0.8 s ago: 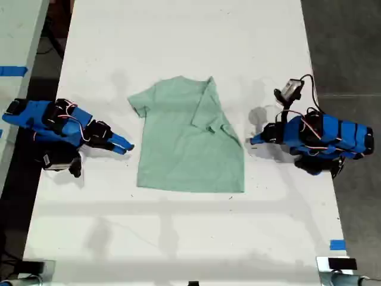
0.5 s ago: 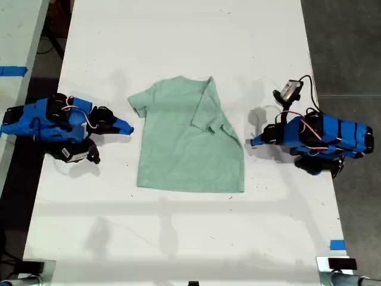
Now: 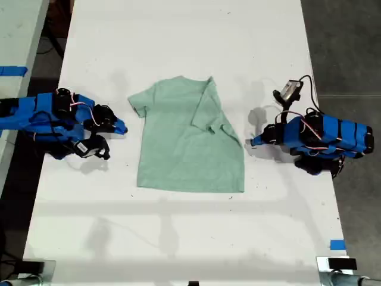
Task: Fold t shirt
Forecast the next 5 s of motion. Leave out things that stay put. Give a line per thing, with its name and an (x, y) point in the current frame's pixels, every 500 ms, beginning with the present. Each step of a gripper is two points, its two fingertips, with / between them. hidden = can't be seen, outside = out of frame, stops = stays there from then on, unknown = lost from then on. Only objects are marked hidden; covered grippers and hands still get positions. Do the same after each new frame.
left gripper: (127, 129)/(124, 133) (136, 95)/(124, 98) (135, 98)/(128, 100) (135, 99)/(132, 100) (148, 97)/(145, 99) (174, 116)/(171, 117) (156, 117)/(153, 119) (137, 118)/(135, 122) (133, 113)/(131, 117) stops

